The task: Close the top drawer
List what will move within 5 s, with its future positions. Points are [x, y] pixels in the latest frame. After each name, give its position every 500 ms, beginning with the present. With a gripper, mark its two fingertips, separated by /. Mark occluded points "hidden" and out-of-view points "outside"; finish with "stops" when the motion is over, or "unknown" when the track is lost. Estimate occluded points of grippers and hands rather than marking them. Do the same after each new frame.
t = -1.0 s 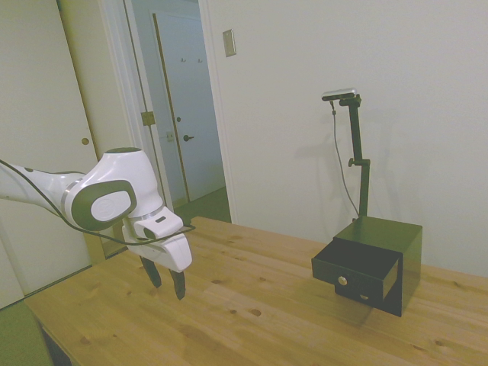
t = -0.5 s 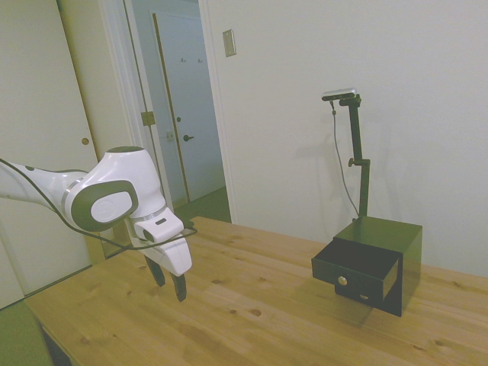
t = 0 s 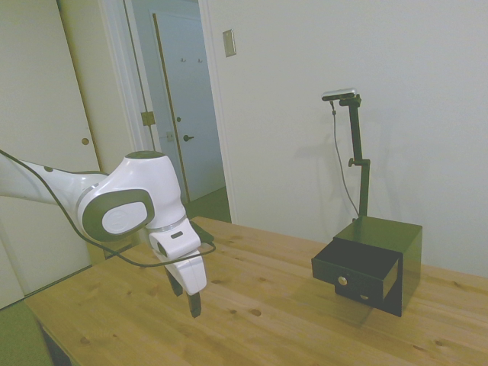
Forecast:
black top drawer with brass knob: [356, 268] [356, 268] [356, 268] [356, 268] [356, 268] [356, 268] [356, 268] [357, 266] [362, 259] [369, 254] [374, 249]
gripper: [196, 311]/[181, 292] [245, 297]/[229, 276] [281, 306]/[264, 283] [310, 313]/[291, 288] [324, 308]/[302, 285] [325, 302]/[308, 286] [330, 291]/[320, 283] [332, 281]/[332, 281] [338, 272]/[338, 272] [347, 267]/[347, 267] [352, 260]/[352, 260]

